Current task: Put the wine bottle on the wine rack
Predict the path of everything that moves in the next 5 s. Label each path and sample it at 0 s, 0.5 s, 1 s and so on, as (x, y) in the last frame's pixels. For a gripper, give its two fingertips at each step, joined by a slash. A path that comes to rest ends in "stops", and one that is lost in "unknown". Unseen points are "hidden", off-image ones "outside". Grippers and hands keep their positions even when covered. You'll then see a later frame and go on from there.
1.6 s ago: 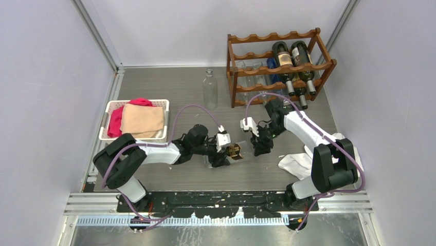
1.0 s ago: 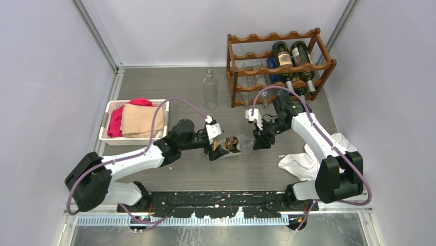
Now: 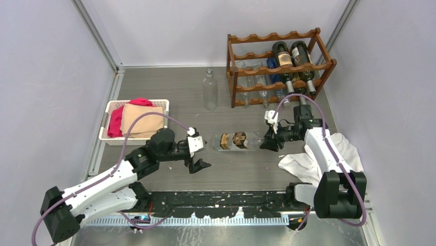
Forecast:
clear bottle with gold label: (239, 141) (237, 146) (235, 152) (234, 153) (234, 155) stops
robot's left gripper: (207, 144)/(211, 164) (227, 141)/(228, 161) (231, 146)/(231, 166) (230, 150)/(231, 161) (230, 153)/(231, 165) stops
robot's right gripper: (259, 147)/(261, 141) (257, 158)/(256, 152) (257, 155)/(256, 149) (257, 156)/(256, 150) (253, 162)/(251, 148) (249, 165)/(247, 148) stops

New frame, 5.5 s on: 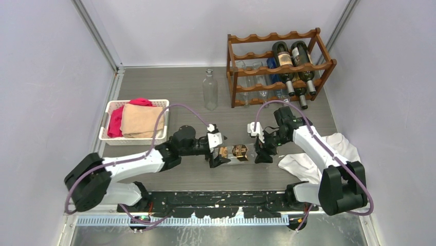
clear bottle with gold label: (238, 153) (250, 138) (262, 124) (272, 114) (276, 102) (279, 94) (279, 92) (275, 84) (267, 69) (267, 62) (269, 58)
robot's left gripper: (227, 139)/(231, 159) (202, 127)/(212, 149) (172, 135)/(187, 153) (169, 135)/(184, 153) (170, 136)/(184, 153) stops
robot's right gripper: (255, 161)/(254, 147) (264, 149)/(268, 136) (272, 138)/(281, 128) (278, 130)/(291, 123) (282, 119)/(296, 113) (283, 109)/(297, 105) (280, 107)/(294, 103) (272, 98)/(286, 95) (266, 88)/(279, 87) (264, 83)/(278, 83) (265, 79)/(279, 78)

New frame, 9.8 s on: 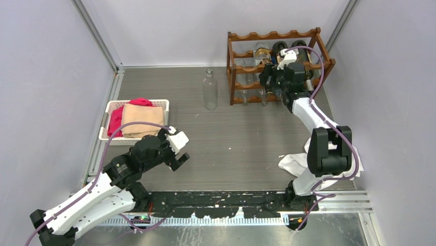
clear unlabelled glass bottle: (210, 92) (210, 92) (210, 92) (210, 92) (210, 92) (210, 90) (207, 100) (212, 124) (218, 147) (220, 149) (221, 150)
robot's left gripper: (173, 138)/(186, 155) (179, 133)/(194, 149) (198, 121)/(212, 134) (196, 107)/(210, 116) (201, 94)/(215, 103) (205, 87)/(216, 92) (203, 97)/(212, 103) (209, 115)/(213, 126) (215, 145)/(216, 157) (217, 147)/(217, 159) (219, 149)/(220, 160)
robot's right gripper: (260, 75)/(275, 74) (259, 85)/(277, 80) (254, 118)/(264, 106) (260, 114)/(274, 106) (262, 114)/(276, 106) (262, 115)/(276, 107) (263, 114)/(277, 106) (262, 125)/(272, 110) (261, 136)/(261, 114) (247, 150)/(243, 130) (240, 152)/(237, 137)

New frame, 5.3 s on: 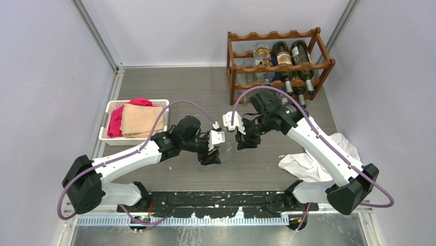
clear unlabelled glass bottle: (223, 152) (225, 150) (227, 144) (227, 141) (226, 139) (225, 139) (228, 143) (229, 148) (228, 152) stops
robot's left gripper: (220, 149)/(221, 161) (220, 144)/(224, 162) (202, 137)/(213, 153) (209, 139)/(216, 157) (217, 131)/(224, 148) (216, 137)/(221, 146) (213, 139)/(217, 150) (212, 147)/(213, 159) (212, 151)/(213, 162) stops
robot's right gripper: (237, 148)/(236, 141) (243, 146)/(242, 139) (249, 136)/(251, 131) (248, 131)/(251, 128) (248, 130)/(251, 128) (248, 130)/(250, 128) (252, 138)/(260, 127) (261, 148)/(261, 127) (252, 161)/(247, 141) (247, 160)/(243, 142) (245, 159)/(243, 142)

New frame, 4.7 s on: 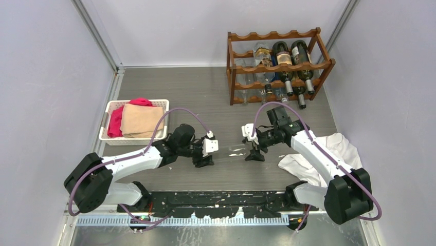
clear unlabelled glass bottle: (228, 153) (228, 152) (229, 152) (229, 152) (230, 151) (234, 151) (236, 144) (235, 134) (239, 125) (246, 118) (252, 111)
robot's left gripper: (213, 151)/(214, 163) (213, 151)/(214, 163) (213, 151)/(214, 162) (213, 150)/(214, 162) (214, 145)/(216, 162) (210, 136)/(215, 155) (209, 139)/(215, 157) (211, 138)/(216, 157) (204, 129)/(213, 148) (197, 131)/(207, 150) (186, 134)/(196, 153)
robot's right gripper: (245, 159)/(242, 143) (249, 158)/(246, 140) (255, 156)/(253, 142) (254, 152)/(253, 146) (255, 151)/(254, 144) (259, 148)/(260, 142) (258, 149)/(260, 144) (255, 138)/(258, 133) (261, 126)/(265, 122) (267, 128)/(271, 124) (271, 125)/(276, 119)

